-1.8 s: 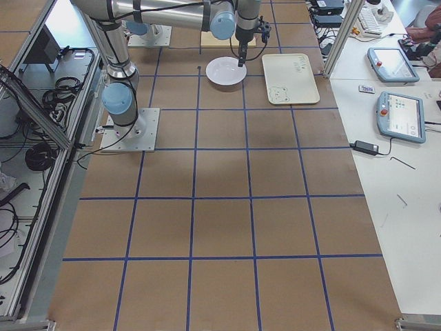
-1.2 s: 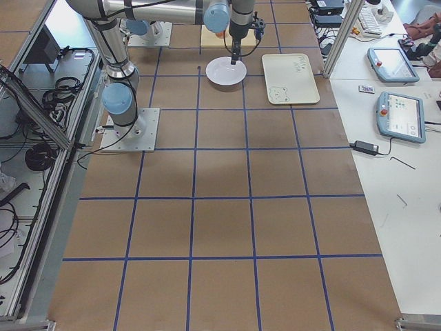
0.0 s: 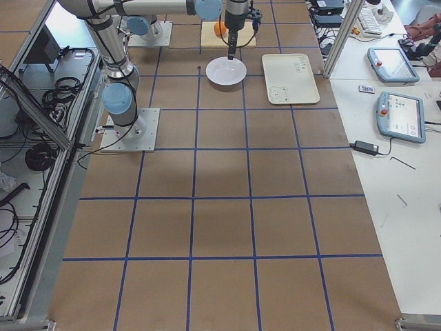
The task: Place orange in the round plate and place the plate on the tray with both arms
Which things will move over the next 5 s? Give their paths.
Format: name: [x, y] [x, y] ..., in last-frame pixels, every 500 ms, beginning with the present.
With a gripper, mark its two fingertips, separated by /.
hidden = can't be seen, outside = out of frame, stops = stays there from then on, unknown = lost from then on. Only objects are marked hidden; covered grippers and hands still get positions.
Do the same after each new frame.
orange: [220, 29] [220, 29] [220, 29] [220, 29] [223, 28] [226, 28] [227, 46] [228, 60] [229, 64] [229, 68] [229, 68]
robot's left gripper: outside outside [224, 4]/[225, 12] [220, 19]/[221, 29] [218, 24]/[219, 32] [225, 26]/[226, 33] [226, 42]/[228, 49] [226, 61]/[230, 68] [229, 56]/[235, 65] [234, 25]/[240, 33] [232, 0]/[234, 8]
robot's right gripper: [231, 46]/[231, 59] [231, 47]/[230, 60] [231, 46]/[230, 60] [231, 46]/[231, 60] [231, 47]/[230, 61] [231, 47]/[230, 61] [231, 47]/[231, 61] [231, 47]/[231, 61] [231, 48]/[231, 61] [231, 52]/[230, 65] [240, 63]/[238, 77]

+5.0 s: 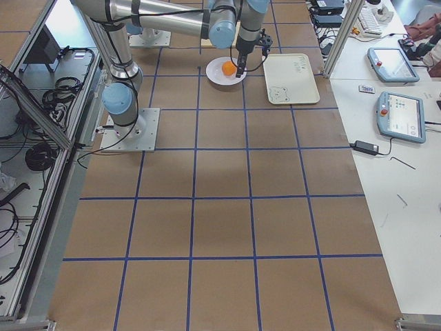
white round plate: [226, 71] [226, 71] [226, 71] [226, 71] [226, 71] [226, 71] [225, 69] [227, 66] [235, 64] [253, 65] [272, 67]
robot's left gripper: [232, 1]/[235, 8] outside/[233, 1] outside stops
robot's right gripper: [239, 62]/[238, 77] [242, 76]/[243, 92] [240, 78]/[241, 94] [235, 79]/[237, 95] [231, 77]/[234, 91] [230, 78]/[232, 89] [229, 79]/[230, 84] [232, 80]/[232, 81] [240, 72]/[240, 73] [260, 71]/[260, 72] [279, 73]/[279, 74]

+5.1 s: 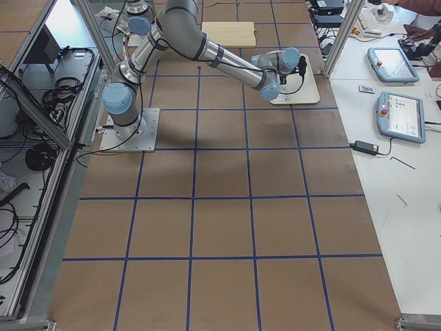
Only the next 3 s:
white round plate: [276, 67] [279, 69] [282, 71] [284, 72] stops
robot's right gripper: [281, 74]/[281, 75] [286, 78]/[286, 79] [286, 82]/[286, 84] [290, 73]/[289, 86] [284, 62]/[284, 78] [259, 53]/[258, 68] [245, 48]/[243, 62]

